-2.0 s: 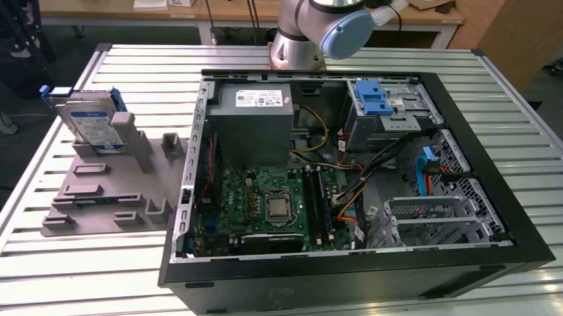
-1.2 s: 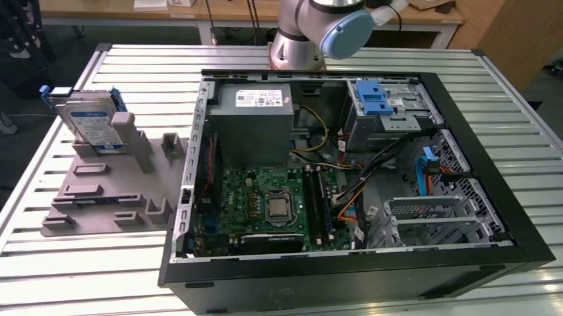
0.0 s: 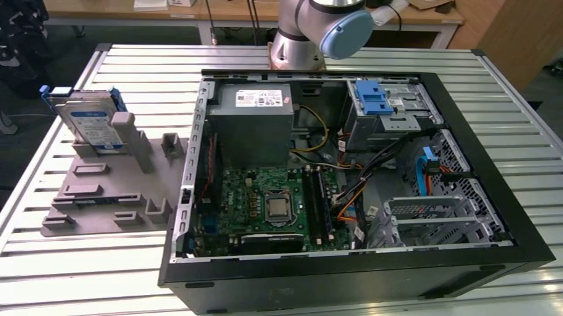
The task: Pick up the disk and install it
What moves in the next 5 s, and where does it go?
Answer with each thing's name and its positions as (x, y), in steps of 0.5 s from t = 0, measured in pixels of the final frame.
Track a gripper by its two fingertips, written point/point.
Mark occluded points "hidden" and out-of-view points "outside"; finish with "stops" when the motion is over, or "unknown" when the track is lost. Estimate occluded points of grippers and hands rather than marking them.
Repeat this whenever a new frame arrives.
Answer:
gripper: (49, 58)/(31, 78) (49, 58)/(31, 78) (49, 58)/(31, 78) (51, 61)/(33, 81) (51, 61)/(33, 81) (51, 62)/(34, 82) (52, 63)/(35, 83) (53, 65)/(36, 85) stops

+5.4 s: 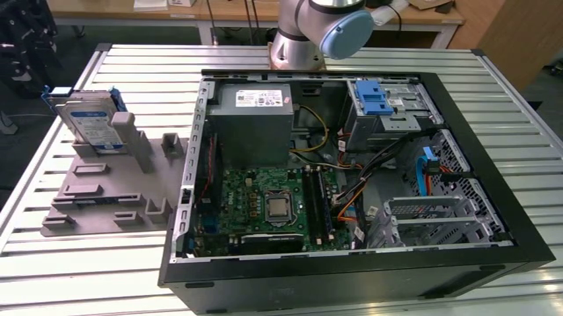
gripper: (57, 71)/(41, 91) (59, 73)/(43, 93) (59, 73)/(43, 93) (59, 74)/(43, 94) (60, 75)/(44, 95) (60, 76)/(45, 96) (61, 77)/(45, 97) (62, 78)/(46, 98) stops

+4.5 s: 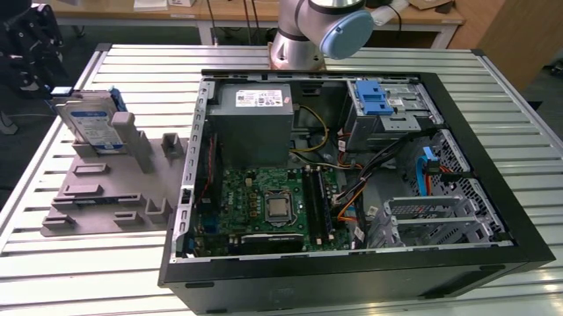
gripper: (63, 79)/(47, 100) (63, 80)/(48, 100) (64, 81)/(49, 101) (65, 82)/(49, 102) (65, 83)/(50, 103) (65, 83)/(50, 103) (66, 84)/(51, 105) (67, 86)/(52, 106) (68, 87)/(54, 107) stops

